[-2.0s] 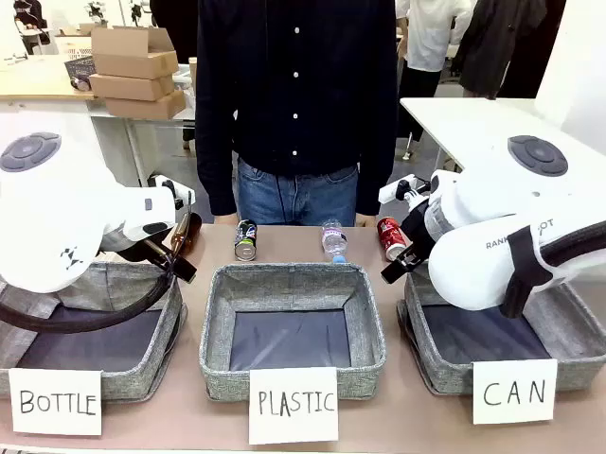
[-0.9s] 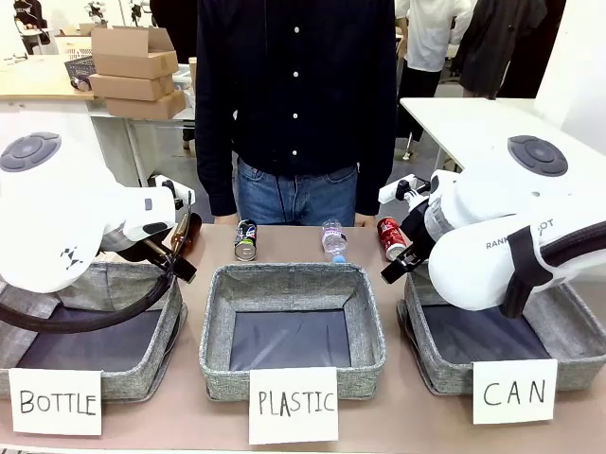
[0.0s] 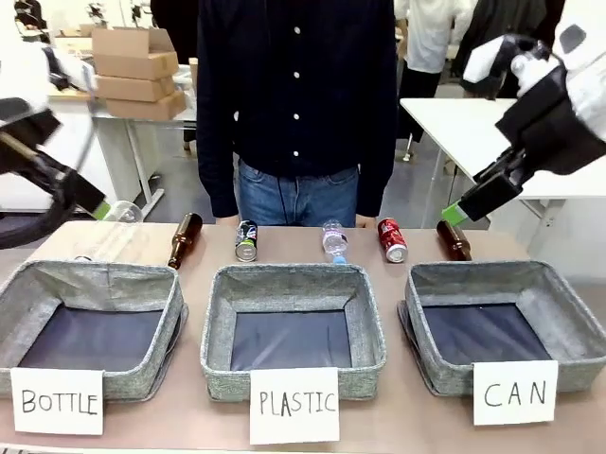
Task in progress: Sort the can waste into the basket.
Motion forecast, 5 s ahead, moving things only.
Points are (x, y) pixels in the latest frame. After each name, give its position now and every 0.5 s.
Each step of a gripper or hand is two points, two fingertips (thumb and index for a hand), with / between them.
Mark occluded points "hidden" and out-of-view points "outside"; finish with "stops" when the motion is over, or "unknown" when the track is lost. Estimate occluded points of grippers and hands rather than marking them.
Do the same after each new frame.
brown glass bottle: (185, 238) (185, 238) (185, 238) (184, 238) (198, 216) hidden hidden hidden (87, 296) (90, 324) (93, 336)
hand on the left: (236, 235)/(229, 245) (235, 234)/(228, 244) (240, 223)/(231, 233) (210, 225)/(182, 230) (216, 216)/(184, 223) outside outside outside (132, 254)/(100, 262) (193, 201)/(179, 211) (237, 206)/(230, 215)
hand on the right: (359, 231)/(365, 240) (358, 230)/(365, 239) (359, 230)/(365, 239) (357, 230)/(364, 239) (358, 230)/(364, 239) (359, 229)/(366, 239) (360, 228)/(367, 237) (360, 227)/(367, 235) (359, 226)/(366, 232) (355, 225)/(363, 229) (344, 224)/(353, 229)
robot's left gripper: (100, 213)/(54, 185) (102, 217)/(69, 200) outside/(28, 188) outside/(42, 176) outside/(33, 178) stops
robot's right gripper: (477, 184)/(446, 214) (474, 204)/(449, 209) (536, 189)/(551, 137) (531, 190)/(538, 135) (539, 190)/(551, 133) (538, 191)/(549, 134) (505, 218)/(479, 194) (492, 201)/(457, 205) (452, 181)/(416, 186) (415, 222)/(383, 225) (410, 242)/(378, 244)

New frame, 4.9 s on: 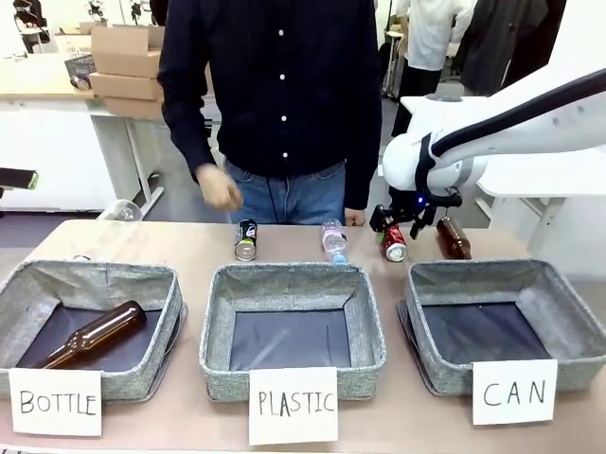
red soda can: (392, 239) (392, 239) (394, 239) (395, 235) (450, 245) (504, 255) (543, 269) (519, 300) (495, 331) stops
small plastic bottle with blue cap: (334, 242) (334, 242) (334, 242) (334, 242) hidden hidden hidden hidden (300, 339) (295, 335) (295, 335)
hand on the left: (240, 201)/(233, 209) (227, 230)/(220, 239) (223, 231)/(215, 240) (238, 228)/(230, 239) (239, 228)/(231, 239) (240, 227)/(232, 238) (239, 227)/(232, 237) (234, 225)/(226, 234) (228, 223)/(221, 231) (228, 228)/(221, 237) (221, 228)/(213, 237)
hand on the right: (347, 225)/(356, 229) (332, 221)/(341, 228) (332, 222)/(341, 228) (329, 210)/(337, 217) (321, 135)/(330, 139) (313, 60)/(323, 62) (306, 29)/(316, 31) (304, 172)/(311, 188) (302, 315)/(307, 344) (321, 200)/(328, 210) (329, 214)/(335, 221)
robot's right gripper: (411, 239)/(378, 241) (398, 252)/(389, 253) (396, 253)/(389, 253) (401, 248)/(384, 250) (462, 226)/(450, 231) (581, 269)/(585, 280) (566, 264)/(570, 282) (559, 247)/(556, 265) (545, 236)/(538, 247) (521, 158)/(534, 130) (510, 146)/(527, 113)

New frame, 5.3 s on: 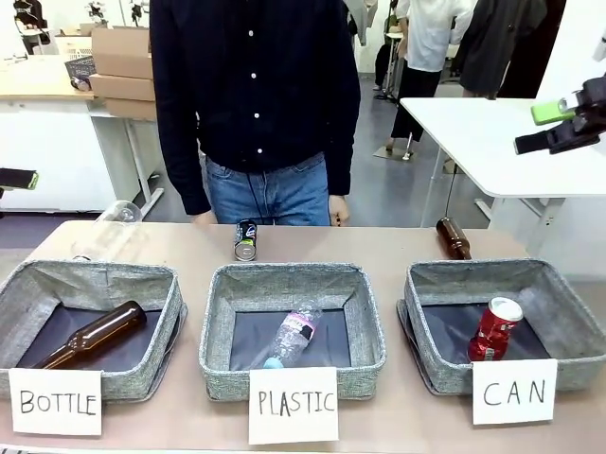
black Pepsi can: (245, 240) (245, 240) (245, 240) (245, 240) (245, 240) (245, 240) (250, 240) (252, 240) (252, 239) (240, 250) (220, 272)
brown glass bottle: (454, 241) (454, 241) (454, 241) (455, 242) (455, 243) (442, 229) (371, 96) (315, 7) (306, 1) (309, 0) (312, 0)
hand on the left: (217, 228)/(208, 237) (217, 229)/(209, 239) (230, 231)/(222, 241) (235, 231)/(228, 240) (238, 229)/(231, 240) stops
hand on the right: (333, 223)/(340, 228) (334, 225)/(341, 229) (340, 225)/(347, 230) (378, 233)/(393, 238) (424, 244)/(448, 248) (429, 233)/(455, 235) (365, 107)/(376, 94) (317, 12)/(315, 8) (310, 0)/(305, 5) stops
robot's left gripper: outside/(34, 178) outside/(34, 178) (159, 128)/(139, 158) (238, 179)/(203, 193) (238, 169)/(203, 184) (268, 211)/(234, 223) (273, 236)/(239, 245) (265, 243)/(243, 246) (263, 243)/(247, 246) (262, 231)/(247, 234) (227, 224)/(214, 224)

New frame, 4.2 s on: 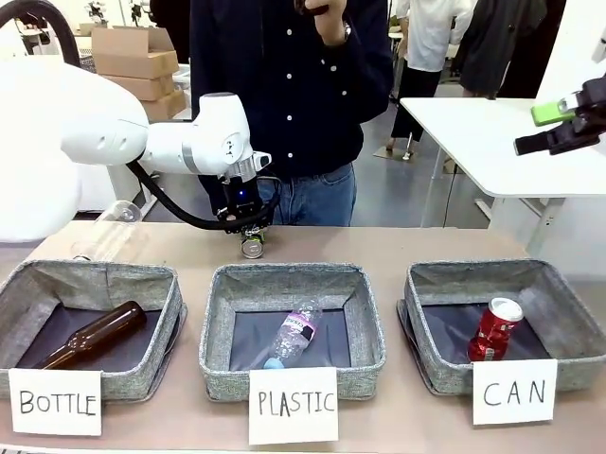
red soda can: (495, 331) (495, 331) (495, 331) (495, 331) (495, 331) (495, 331) (495, 331) (495, 334) (508, 334) stops
black Pepsi can: (252, 237) (232, 259) (212, 281) (210, 276) (342, 240) (472, 229) (502, 238) (463, 310) (462, 322) stops
robot's left gripper: (263, 242)/(248, 244) (253, 219)/(238, 222) (220, 258)/(210, 255) (218, 283)/(211, 276) (350, 247)/(349, 230) (501, 242)/(501, 219) (518, 248)/(516, 219) (521, 253)/(519, 216) (477, 267)/(475, 235) (363, 275)/(357, 252) (183, 187)/(206, 203)
robot's right gripper: (516, 148)/(532, 116) (516, 148)/(532, 116) (517, 147)/(533, 115) (517, 147)/(533, 115) (554, 153)/(562, 127) outside outside outside outside (530, 142)/(532, 120) (429, 160)/(427, 132)

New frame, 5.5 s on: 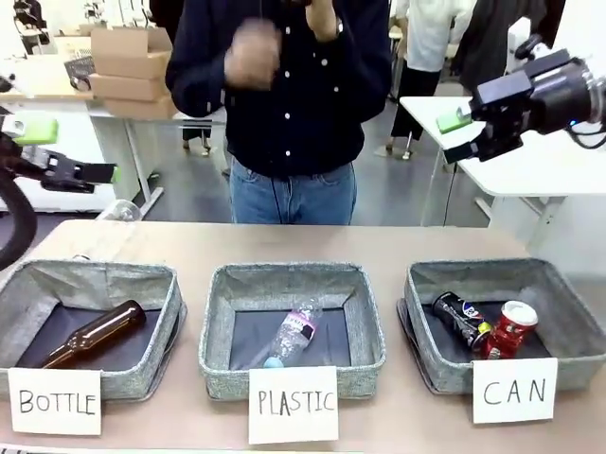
brown glass bottle: (93, 336) (93, 336) (96, 337) (100, 339) (103, 340) stops
brown glass bottle: (302, 0) hidden hidden hidden (62, 337) stops
large clear plastic bottle: (107, 233) (107, 233) (107, 233) (107, 233) (107, 233) (107, 233) (107, 233) (156, 198) (217, 155) hidden (278, 40)
hand on the left: (274, 31)/(265, 25) (272, 0)/(262, 0) (237, 64)/(226, 69) (202, 128)/(190, 138) (167, 192)/(153, 207) (190, 210)/(180, 222) (214, 227)/(206, 237) (234, 198)/(220, 208) (254, 157)/(232, 167) (269, 56)/(246, 61) (289, 10)/(250, 3)
hand on the right: (302, 0)/(296, 0) (313, 16)/(320, 0) (322, 85)/(329, 76) (330, 155)/(337, 153) (338, 224)/(346, 229) (335, 225)/(342, 230) (331, 226)/(339, 231) (335, 226)/(343, 232) (341, 227)/(349, 233) stops
robot's left gripper: (60, 136)/(117, 172) (86, 145)/(138, 179) stops

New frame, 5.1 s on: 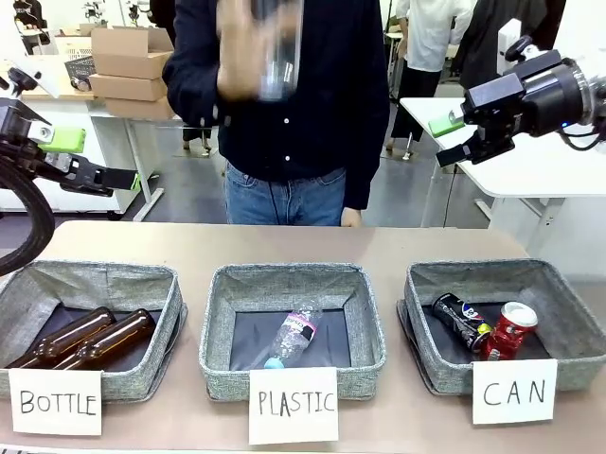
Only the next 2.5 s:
small plastic bottle with blue cap: (294, 335) (294, 335) (315, 335) stops
large clear plastic bottle: (278, 40) (276, 321) (278, 328) stops
hand on the left: (294, 13)/(249, 4) (276, 289)/(249, 310) (267, 259)/(229, 291) (237, 206)/(227, 215) (223, 230)/(215, 239) (222, 233)/(214, 242)
hand on the right: (343, 228)/(350, 235) (347, 224)/(355, 229) (345, 224)/(352, 229) (334, 227)/(342, 234) stops

